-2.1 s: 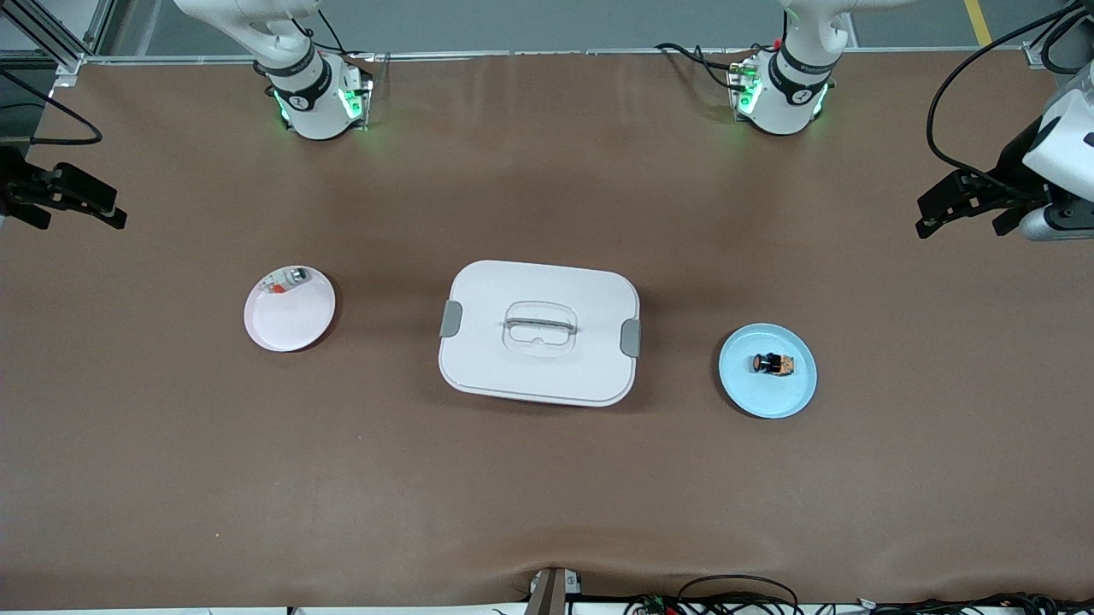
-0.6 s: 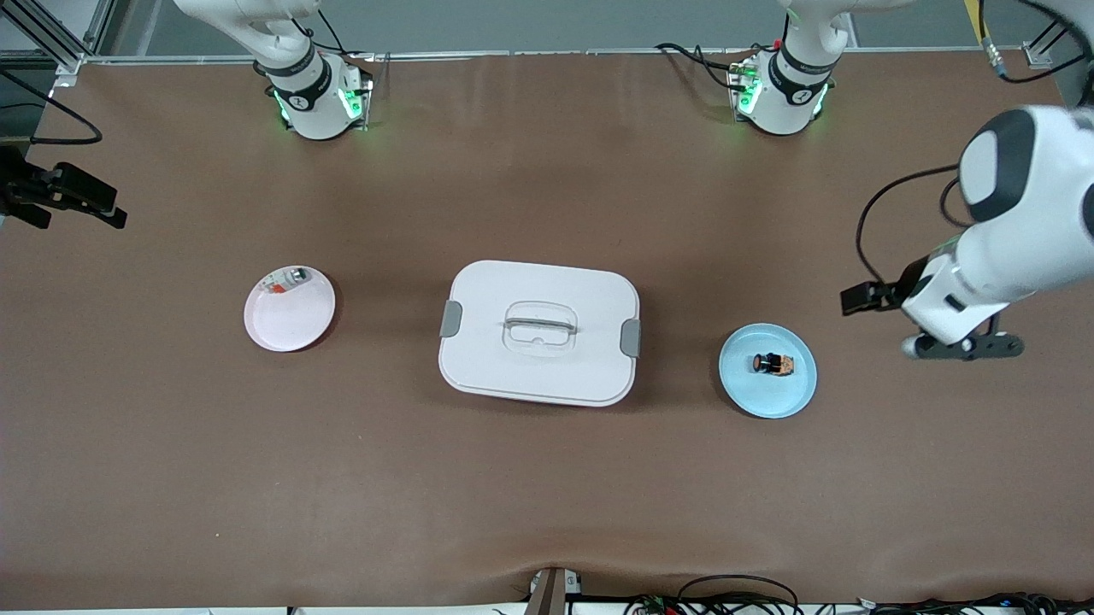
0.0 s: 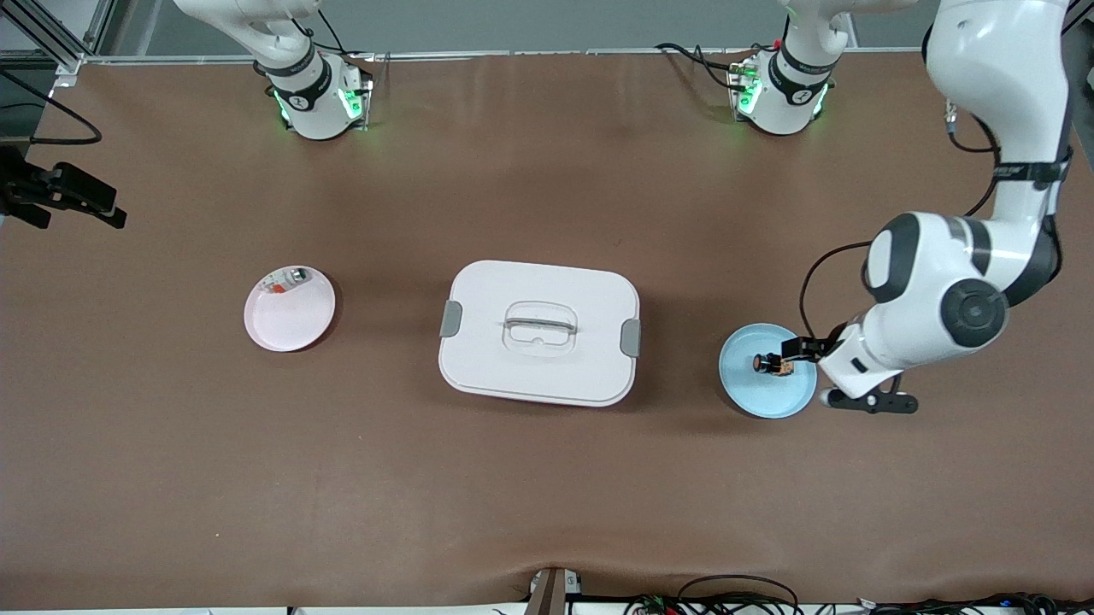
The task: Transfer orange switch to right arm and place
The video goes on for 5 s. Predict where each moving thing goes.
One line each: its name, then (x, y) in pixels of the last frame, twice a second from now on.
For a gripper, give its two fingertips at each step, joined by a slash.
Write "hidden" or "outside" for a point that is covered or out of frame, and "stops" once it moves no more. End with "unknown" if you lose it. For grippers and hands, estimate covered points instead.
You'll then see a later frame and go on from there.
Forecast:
orange and black switch: (774, 364) (774, 364) (774, 364) (774, 364) (774, 364) (774, 364) (775, 362) (780, 352) (791, 326) (768, 286) (695, 243)
robot's left gripper: (789, 356)/(840, 360) (773, 362)/(821, 367) (762, 355)/(808, 359) (757, 360)/(802, 364) (751, 363)/(794, 367) (750, 362)/(791, 366) (754, 363)/(787, 367) (765, 357)/(799, 355) (777, 327)/(813, 317) (772, 294)/(804, 273) (681, 270)/(702, 232)

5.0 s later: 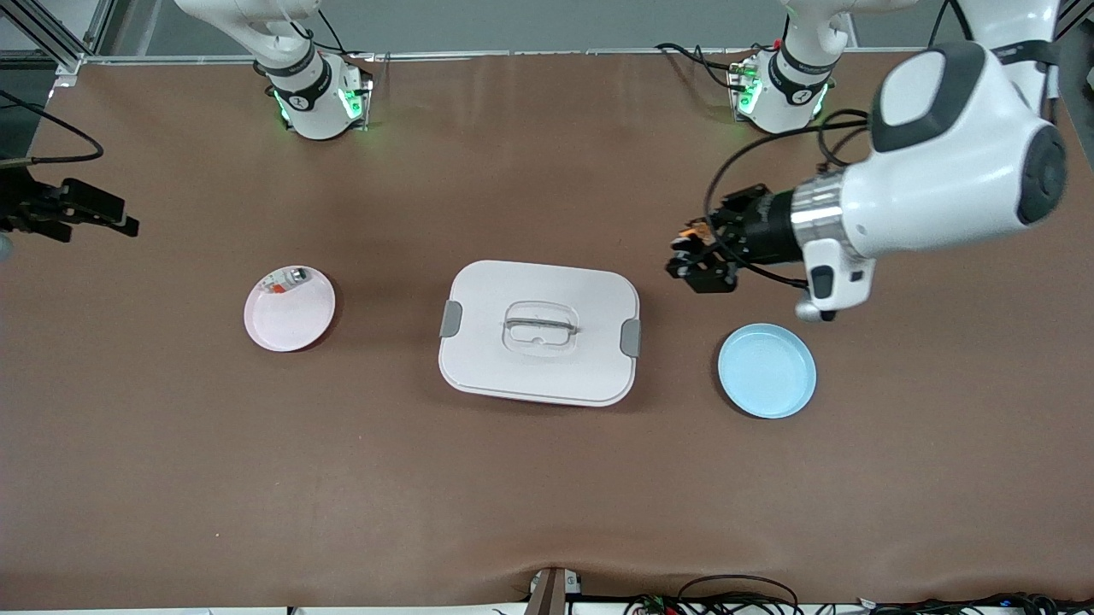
orange and black switch: (689, 239) (608, 214) (527, 189) (500, 185) (495, 186) (494, 186) (494, 186) (494, 189) (493, 194) (493, 199) (499, 206)
robot's left gripper: (671, 269)/(691, 231) (560, 245)/(573, 202) (508, 233)/(513, 186) (488, 233)/(491, 186) (484, 230)/(487, 184) (483, 230)/(486, 183) (483, 230)/(486, 183) (483, 229)/(486, 183) (486, 232)/(489, 185) (487, 236)/(490, 179) (486, 236)/(490, 174)
robot's right gripper: (69, 235)/(132, 230) (155, 230)/(201, 229) (253, 232)/(287, 222) (360, 215)/(394, 206) (407, 196)/(447, 182) (436, 198)/(479, 185) (460, 195)/(503, 187) (480, 196)/(515, 191) (504, 194)/(522, 191) stops

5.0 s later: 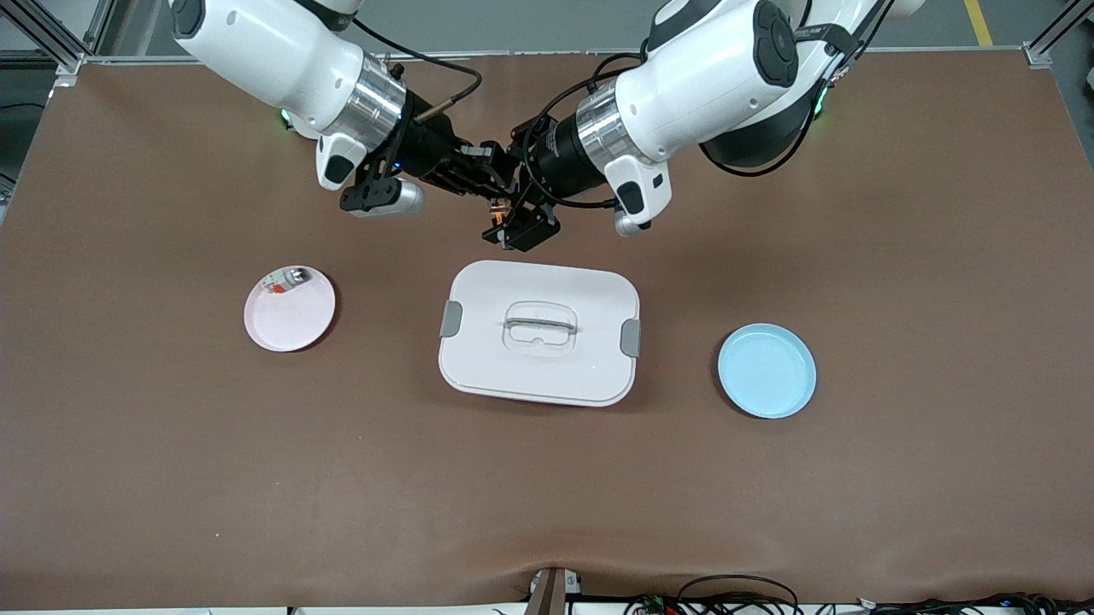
orange and black switch: (499, 207) (500, 224) (474, 243) (402, 260) (331, 275) (282, 288) (273, 297) (275, 306) (284, 311) (291, 311) (295, 310)
robot's left gripper: (487, 236)/(491, 174) (504, 253)/(508, 194) (551, 291)/(556, 234) (622, 295)/(636, 248) (687, 297)/(728, 269) (785, 306)/(841, 304) (857, 317)/(917, 316) (879, 311)/(941, 309) (910, 297)/(974, 293) (904, 297)/(969, 293) (898, 293)/(964, 289)
robot's right gripper: (508, 200)/(524, 198) (497, 212)/(515, 206) (466, 226)/(484, 214) (380, 252)/(395, 236) (294, 273)/(305, 255) (260, 294)/(267, 276) (253, 305)/(259, 288) (262, 314)/(266, 298) (275, 322)/(279, 307) stops

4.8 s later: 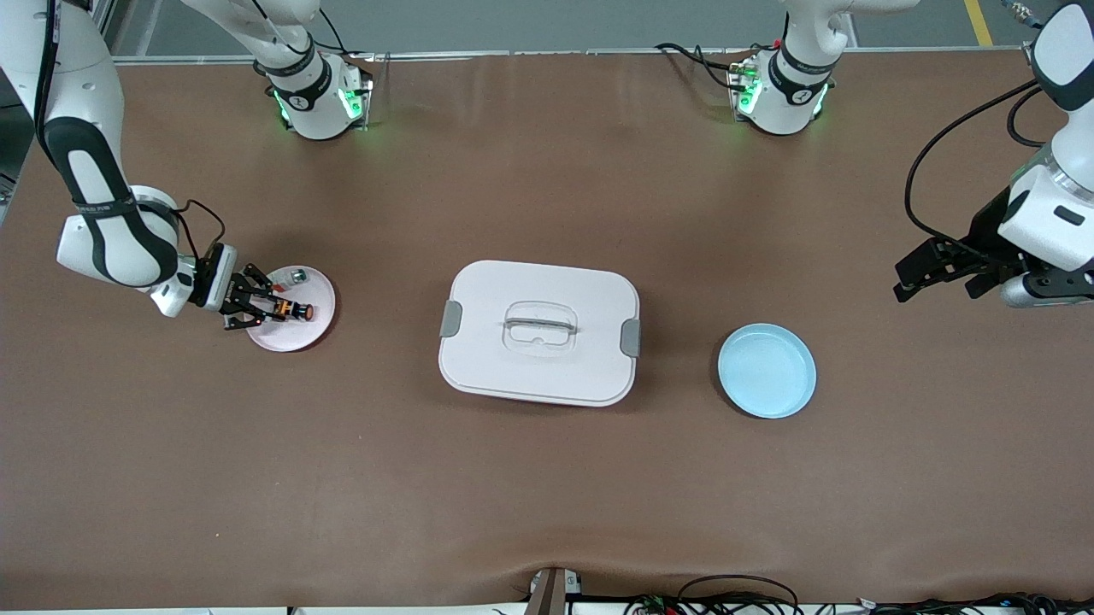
robot's left gripper: (900, 297)/(966, 293) (900, 286)/(967, 282) (915, 256)/(984, 253) stops
robot's right gripper: (282, 318)/(286, 304) (286, 317)/(290, 303) (289, 320)/(292, 306) (292, 326)/(295, 312) (290, 332)/(296, 304) (286, 337)/(295, 295) (277, 339)/(283, 295) (235, 325)/(241, 277) (164, 307)/(187, 263) (150, 289)/(195, 257) (109, 276)/(167, 261)

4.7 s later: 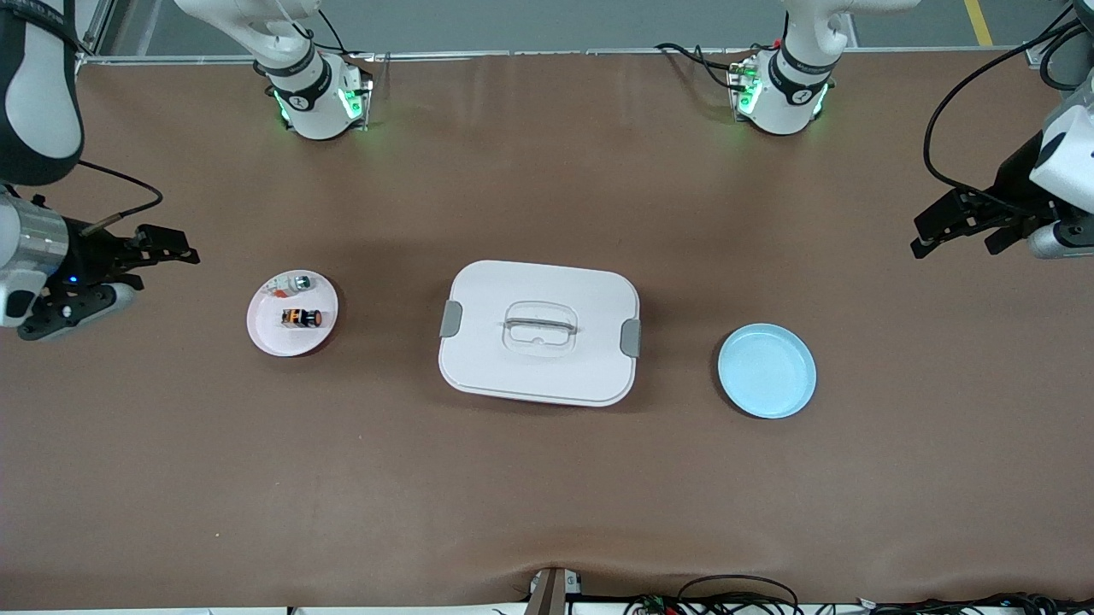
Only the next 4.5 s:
robot's left gripper: (917, 253)/(985, 249) (914, 252)/(982, 249) (913, 249)/(983, 248) (913, 239)/(983, 239) (913, 237)/(984, 238) (913, 236)/(984, 237) (910, 229)/(979, 230) (913, 211)/(984, 214) stops
robot's right gripper: (141, 282)/(193, 258) (91, 266)/(153, 259) (48, 258)/(116, 259) (37, 252)/(106, 254) (41, 226)/(110, 228) (32, 206)/(102, 207) (27, 214)/(98, 216) (31, 231)/(102, 233) (38, 230)/(107, 231) (40, 221)/(109, 222)

